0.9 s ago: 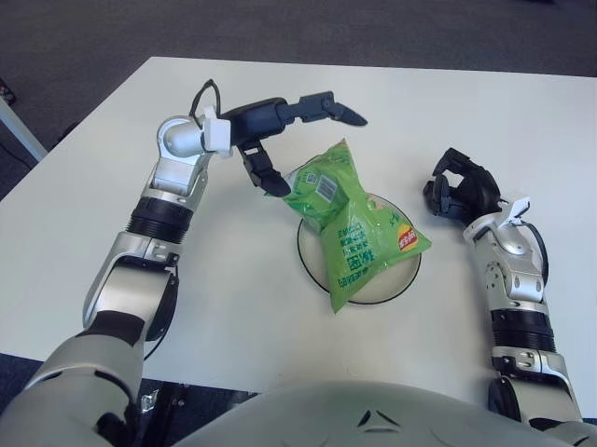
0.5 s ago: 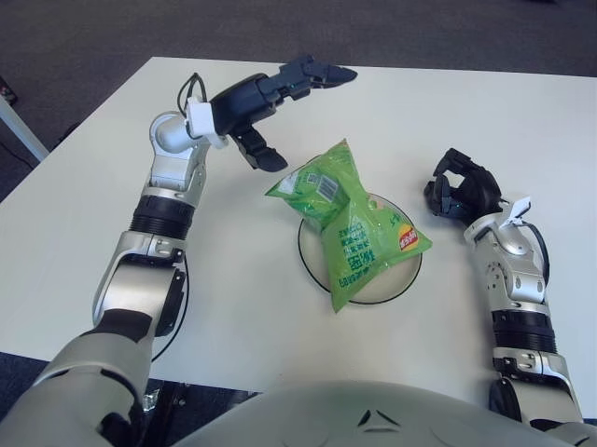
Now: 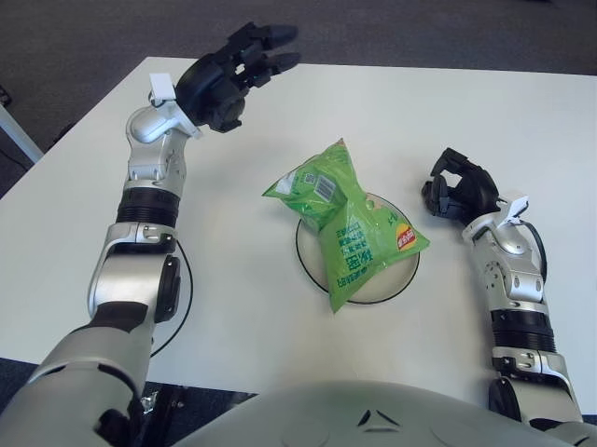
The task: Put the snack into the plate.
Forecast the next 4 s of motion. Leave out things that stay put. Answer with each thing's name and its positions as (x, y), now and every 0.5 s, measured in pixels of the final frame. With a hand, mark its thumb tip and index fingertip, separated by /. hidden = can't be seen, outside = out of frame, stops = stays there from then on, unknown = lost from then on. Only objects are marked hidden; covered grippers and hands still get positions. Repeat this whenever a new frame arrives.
left robot hand: (237, 123)/(297, 32) (247, 136)/(284, 74) (257, 149)/(271, 115) (257, 129)/(269, 123) (264, 134)/(271, 129) (261, 146)/(267, 138) (257, 156)/(263, 147) stops
right robot hand: (438, 177)/(432, 174) (438, 176)/(432, 174) (438, 176)/(433, 173) (441, 176)/(435, 173) (443, 176)/(437, 173) (446, 175)/(440, 173) (451, 174)/(444, 172) (460, 174)/(454, 173) (464, 174)/(457, 172)

